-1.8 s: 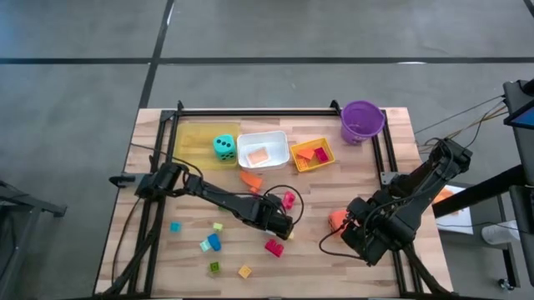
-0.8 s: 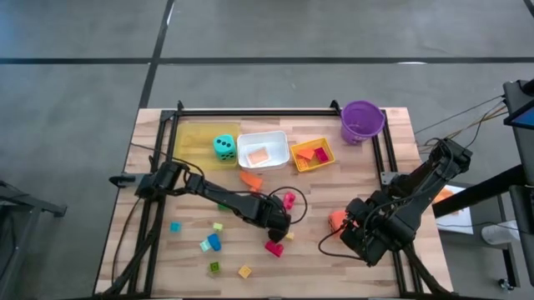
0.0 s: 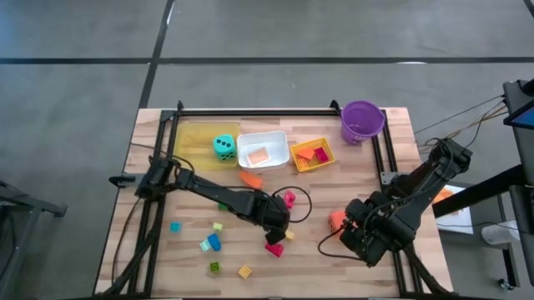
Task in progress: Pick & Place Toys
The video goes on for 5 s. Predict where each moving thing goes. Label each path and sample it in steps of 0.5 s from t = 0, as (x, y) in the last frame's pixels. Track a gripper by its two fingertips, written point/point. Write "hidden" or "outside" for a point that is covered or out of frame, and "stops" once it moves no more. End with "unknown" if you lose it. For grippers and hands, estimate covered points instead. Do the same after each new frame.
robot's left gripper: (271, 216)/(272, 219) (270, 168)/(271, 170) (264, 146)/(266, 148) (262, 155)/(263, 157) (260, 157)/(261, 159) (259, 156)/(260, 158) (259, 156)/(261, 161) (259, 156)/(261, 160) (256, 152)/(261, 164) (256, 145)/(262, 160) (256, 146)/(258, 152)
robot's right gripper: (345, 221)/(354, 209) (337, 215)/(347, 203) (334, 212)/(343, 200) stops

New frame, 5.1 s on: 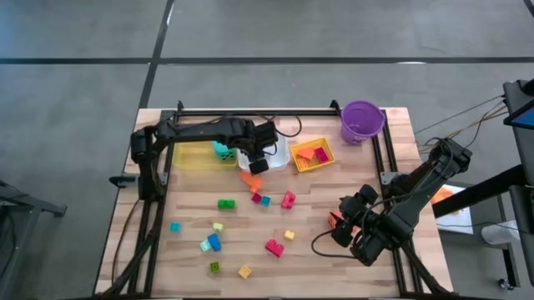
white plastic tub: (263, 152) (263, 152) (263, 152) (263, 152) (263, 152) (263, 152) (261, 163) (259, 170) stops
orange toy piece: (251, 180) (251, 180) (251, 180) (251, 180) (251, 180) (251, 180) (249, 188) (247, 194) stops
magenta cube: (256, 198) (256, 198) (256, 198) (256, 198) (256, 198) (256, 198) (254, 211) (251, 221) (250, 225) stops
robot's left gripper: (256, 149)/(258, 154) (259, 160)/(259, 160) (258, 159)/(258, 159) (258, 156)/(259, 156) (259, 153)/(259, 153) (258, 151)/(258, 151) (242, 161)/(244, 167) (239, 164)/(243, 180) (250, 180)/(250, 188) (252, 190)/(252, 190) (251, 195)/(251, 195)

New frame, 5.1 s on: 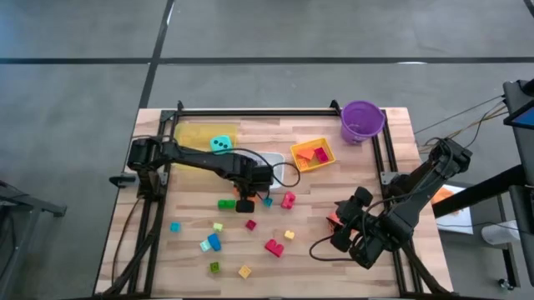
white plastic tub: (257, 170) (259, 158) stops
small yellow block: (289, 235) (289, 235) (289, 235) (289, 235) (289, 235) (289, 235) (289, 235) (289, 234) (296, 203) (305, 167) hidden
robot's left gripper: (251, 192)/(251, 192) (257, 178)/(257, 178) (252, 178)/(253, 182) (246, 185)/(250, 198) (235, 182)/(240, 194) (234, 182)/(239, 194) (234, 182)/(239, 194) (232, 182)/(238, 195) (230, 183)/(236, 195) stops
robot's right gripper: (327, 217)/(335, 204) (327, 217)/(334, 204) (315, 224)/(321, 210) (302, 224)/(308, 211) (294, 238)/(297, 224) (287, 244)/(290, 230) (285, 239)/(290, 226) (288, 235)/(289, 231) (295, 209)/(297, 205) (304, 163)/(308, 159) (303, 156)/(306, 154)

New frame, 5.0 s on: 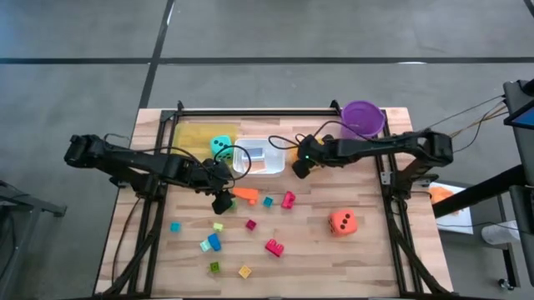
robot's right gripper: (303, 156)/(306, 154) (297, 158)/(300, 156) (297, 158)/(301, 155) (295, 156)/(299, 152) (293, 162)/(300, 154) (300, 172)/(308, 160) (328, 209)/(336, 194) (343, 241)/(346, 222) (341, 240)/(343, 222) (345, 234)/(346, 217) (342, 230)/(344, 215)

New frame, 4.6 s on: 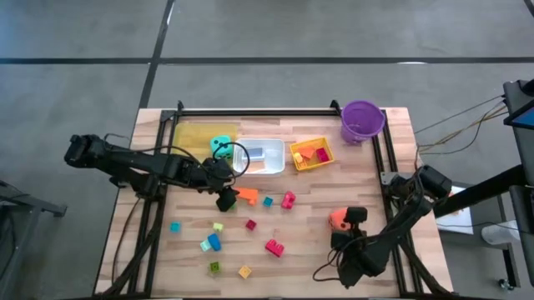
large orange die: (341, 221) (338, 221) (336, 221) (333, 221) (314, 220) (296, 217) (281, 214) (275, 212) (275, 219) (273, 223) (272, 225)
robot's left gripper: (231, 181)/(238, 193) (231, 181)/(238, 193) (231, 181)/(238, 193) (230, 182)/(237, 193) (229, 182)/(235, 194) (232, 178)/(238, 191) (241, 197)/(242, 215) (241, 204)/(241, 221) stops
robot's right gripper: (345, 233)/(347, 216) (342, 230)/(344, 216) (340, 228)/(342, 218) (332, 231)/(335, 223) (309, 230)/(311, 223) (292, 220)/(294, 214) (284, 222)/(286, 217) (278, 217)/(280, 213) (280, 223)/(280, 221) (275, 219)/(276, 218) (272, 217)/(272, 217)

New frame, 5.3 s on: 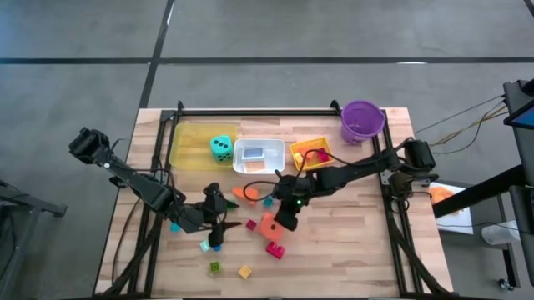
robot's left gripper: (240, 207)/(242, 223) (241, 209)/(243, 225) (241, 210)/(243, 226) (243, 211)/(246, 224) (246, 205)/(252, 217) (250, 199)/(258, 213) (257, 210)/(266, 226) (261, 211)/(270, 227) (265, 216)/(272, 232) (266, 221)/(271, 232) (266, 222)/(270, 231)
robot's right gripper: (275, 218)/(275, 218) (273, 216)/(273, 216) (272, 218)/(275, 210) (271, 222)/(274, 210) (284, 217)/(289, 202) (294, 219)/(298, 203) stops

